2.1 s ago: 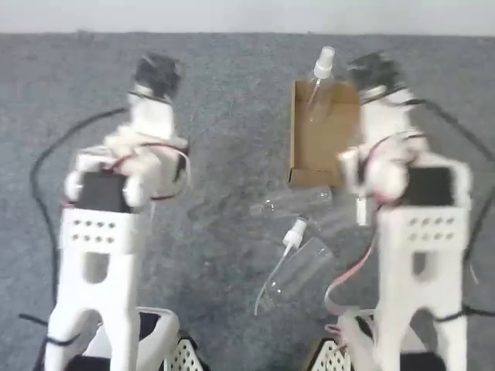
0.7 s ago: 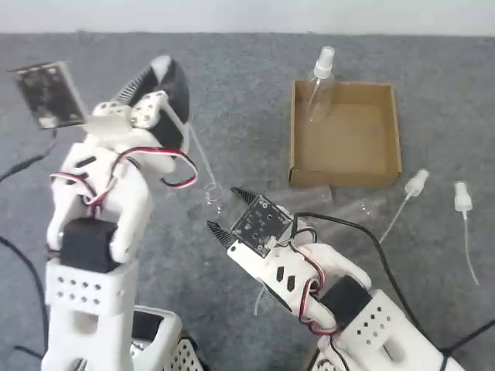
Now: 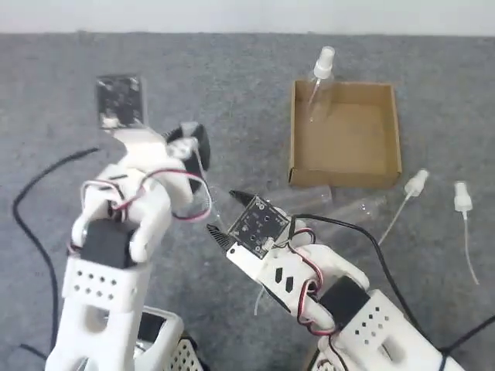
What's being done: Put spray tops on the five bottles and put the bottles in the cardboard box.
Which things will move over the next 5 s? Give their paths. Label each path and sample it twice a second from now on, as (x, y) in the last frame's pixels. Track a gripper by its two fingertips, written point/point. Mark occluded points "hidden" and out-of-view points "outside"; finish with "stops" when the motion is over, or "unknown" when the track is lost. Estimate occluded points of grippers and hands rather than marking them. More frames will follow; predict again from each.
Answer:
clear plastic bottle: (226, 222) (227, 220) (229, 220) (234, 216) (241, 198) (239, 149) (231, 138) (249, 153) (288, 145) (369, 109) (375, 96)
white spray top with tube: (200, 162) (215, 188) (216, 192) (222, 188) (232, 167) (233, 114) (225, 100) (245, 115) (288, 111) (378, 83) (384, 72)
left gripper: (182, 126)/(201, 124) (193, 148)/(217, 151) (168, 126)/(193, 124) (156, 132)/(181, 131) (139, 130)/(166, 127) (168, 162)/(197, 165) (187, 174)/(227, 185) (202, 171)/(247, 189) (203, 172)/(246, 189) (204, 175)/(235, 187) (204, 175)/(213, 179)
right gripper: (207, 225)/(229, 191) (209, 220)/(232, 187) (210, 223)/(233, 190) (215, 219)/(239, 187) (223, 198)/(250, 171) (220, 146)/(249, 130) (211, 131)/(242, 117) (230, 146)/(261, 132) (269, 135)/(300, 123) (355, 94)/(387, 93) (361, 77)/(393, 78)

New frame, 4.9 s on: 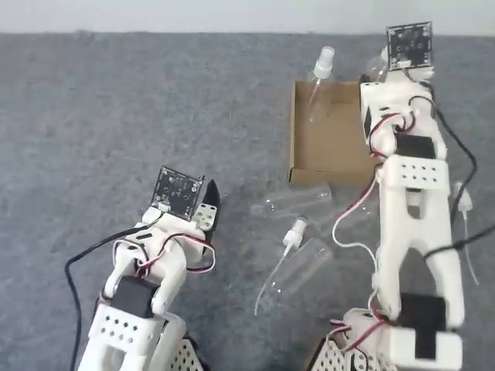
clear plastic bottle: (376, 96) (373, 95) (370, 105) (370, 105) (372, 107) (375, 108) (378, 109) stops
white spray top with tube: (384, 71) (381, 74) (377, 83) (377, 83) hidden hidden (385, 86) (386, 86) hidden hidden (385, 86)
right gripper: (361, 77)/(394, 77) (358, 79)/(389, 80) (354, 87)/(385, 87) (354, 87)/(385, 87) (353, 87)/(390, 85) (353, 86)/(393, 83) (353, 83)/(395, 81) (355, 79)/(397, 77) (360, 60)/(401, 59) (372, 49)/(414, 49) (387, 73)/(429, 75)

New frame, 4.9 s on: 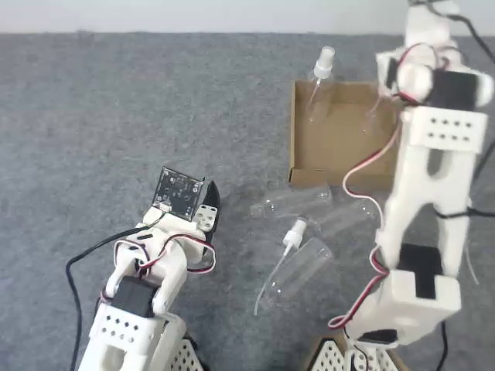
clear plastic bottle: (348, 215) (348, 215) (348, 215) (357, 218) (379, 225) (402, 233) (428, 245) (454, 257) hidden (447, 254) (446, 254)
white spray top with tube: hidden hidden (407, 199) (407, 199) hidden hidden hidden (433, 206) stops
right gripper: (388, 59)/(432, 60) (381, 132)/(418, 136) (364, 187)/(397, 192) (354, 206)/(384, 211) (376, 215)/(402, 221) (400, 221)/(422, 226) (427, 214)/(449, 215) (454, 206)/(476, 203) (455, 197)/(476, 195) (455, 195)/(472, 194) (458, 184)/(473, 183)

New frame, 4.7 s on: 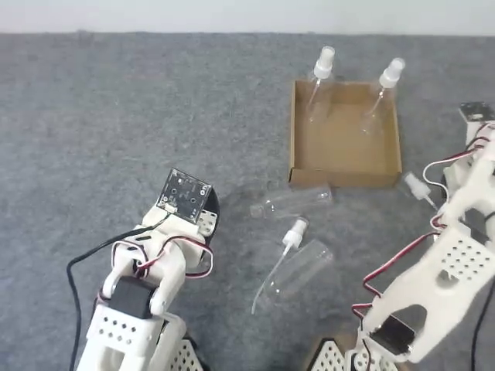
white spray top with tube: (466, 220) (467, 204) (469, 189) hidden (235, 209) (226, 214) (224, 218) (227, 221) stops
left gripper: (206, 185)/(212, 188) (206, 185)/(212, 188) (206, 185)/(212, 188) (177, 174)/(184, 175) (162, 171)/(170, 172) (159, 171)/(168, 172) (159, 171)/(168, 172) (159, 170)/(168, 171) stops
right gripper: (456, 196)/(471, 195) (459, 177)/(474, 176) (463, 158)/(477, 157) (334, 171)/(347, 166) (234, 184)/(247, 179) (214, 191)/(227, 188) (215, 194)/(228, 192) (226, 188)/(243, 187) (245, 181)/(265, 178) (325, 177)/(345, 173) (421, 179)/(441, 176)

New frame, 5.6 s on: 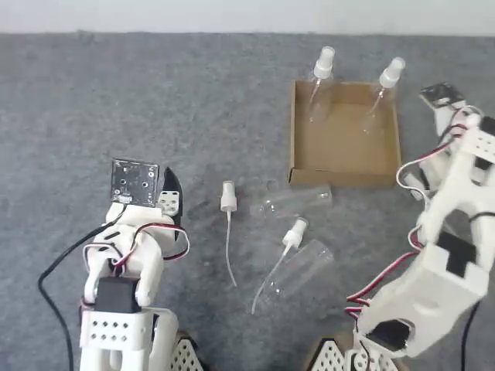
white spray top with tube: (433, 206) (435, 207) (437, 188) (440, 168) hidden (236, 195) (235, 198) (238, 203) (247, 208) stops
left gripper: (159, 166)/(168, 167) (159, 166)/(168, 167) (163, 167)/(171, 168) (166, 168)/(175, 169) (167, 169)/(176, 169) (167, 169)/(176, 169) (167, 169)/(176, 169) (167, 169)/(176, 169) (168, 169)/(176, 169) (168, 169)/(176, 169) (173, 172)/(181, 173)
right gripper: (418, 191)/(437, 180) (412, 197)/(425, 188) (420, 172)/(433, 165) (427, 147)/(441, 142) (359, 147)/(373, 142) (255, 168)/(268, 162) (222, 177)/(235, 173) (230, 179)/(244, 177) (237, 184)/(253, 183) (279, 175)/(296, 172) (349, 208)/(367, 204)

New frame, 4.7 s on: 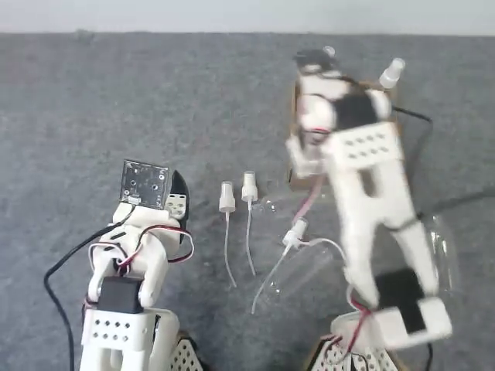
white spray top with tube: (283, 255) (283, 255) (283, 255) (283, 255) (265, 250) (264, 250) hidden hidden (203, 208) stops
left gripper: (168, 169)/(176, 169) (176, 174)/(184, 175) (255, 216)/(268, 225) (282, 226)/(300, 237) (279, 229)/(290, 238) (278, 229)/(289, 238) (223, 185)/(236, 191) (212, 186)/(225, 191) (201, 187)/(214, 191) stops
right gripper: (304, 167)/(323, 164) (379, 236)/(397, 230) (381, 268)/(399, 265) (392, 271)/(411, 270) (392, 271)/(411, 270) (392, 271)/(411, 270) (392, 271)/(411, 270) (392, 270)/(411, 269) (391, 269)/(411, 268) (413, 251)/(446, 247) (420, 244)/(453, 241)

